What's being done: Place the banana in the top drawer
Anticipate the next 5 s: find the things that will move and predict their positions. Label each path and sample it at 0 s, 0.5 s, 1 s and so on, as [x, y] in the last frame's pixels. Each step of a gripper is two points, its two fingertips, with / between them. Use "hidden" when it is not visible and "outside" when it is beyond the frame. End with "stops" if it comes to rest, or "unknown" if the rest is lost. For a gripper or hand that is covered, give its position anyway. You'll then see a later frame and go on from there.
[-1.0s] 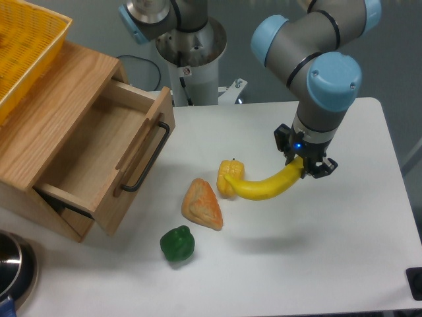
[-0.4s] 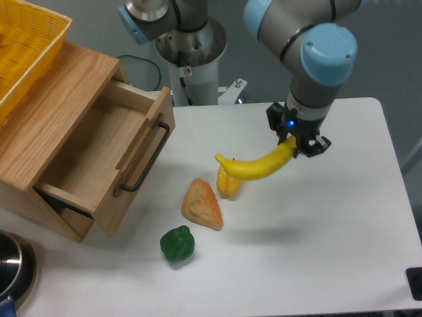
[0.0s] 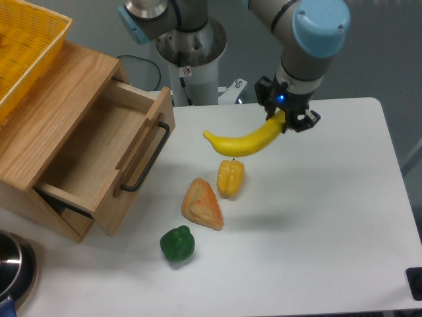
yellow banana: [247, 140] [229, 123] [197, 98] [153, 90] [136, 100] [128, 113] [123, 118] [114, 122] [105, 129] [99, 136] [100, 139]
gripper: [278, 126]/[273, 122] [261, 107]/[255, 104] [227, 80]/[221, 76] [186, 71]/[180, 68] [169, 78]/[162, 75] [160, 90]/[154, 88] [155, 94]/[149, 92] [143, 98]/[136, 96] [133, 108]/[125, 106] [128, 114]/[118, 111] [131, 117]/[114, 112]

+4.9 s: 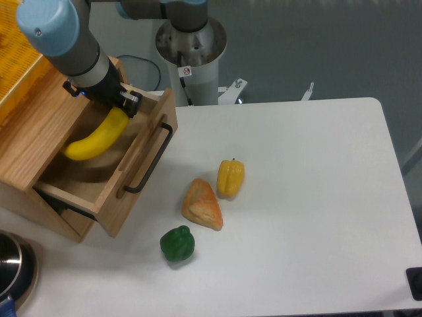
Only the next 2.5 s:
yellow banana: [98, 138] [107, 145] [115, 153] [116, 151] stops
gripper: [131, 117]/[114, 111] [132, 119]/[111, 113] [132, 120]/[109, 113] [139, 122]/[100, 109] [158, 120]/[118, 107] [218, 132]/[183, 109]

